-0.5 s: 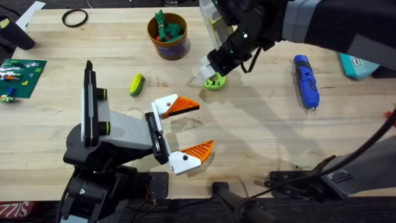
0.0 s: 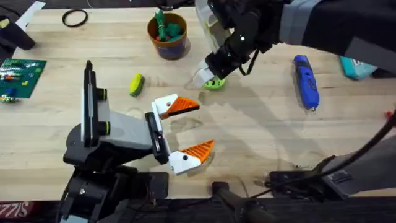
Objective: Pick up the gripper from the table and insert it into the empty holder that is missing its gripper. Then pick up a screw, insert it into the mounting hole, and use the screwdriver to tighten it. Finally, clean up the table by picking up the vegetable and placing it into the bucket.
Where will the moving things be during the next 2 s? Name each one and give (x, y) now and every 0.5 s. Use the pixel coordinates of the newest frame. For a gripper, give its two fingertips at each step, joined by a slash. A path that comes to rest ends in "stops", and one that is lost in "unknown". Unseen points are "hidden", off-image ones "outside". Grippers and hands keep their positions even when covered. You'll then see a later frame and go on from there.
right gripper: (197, 86)/(193, 80) (200, 88)/(195, 83) (202, 91)/(198, 85) (204, 91)/(201, 85) (208, 87)/(204, 82)

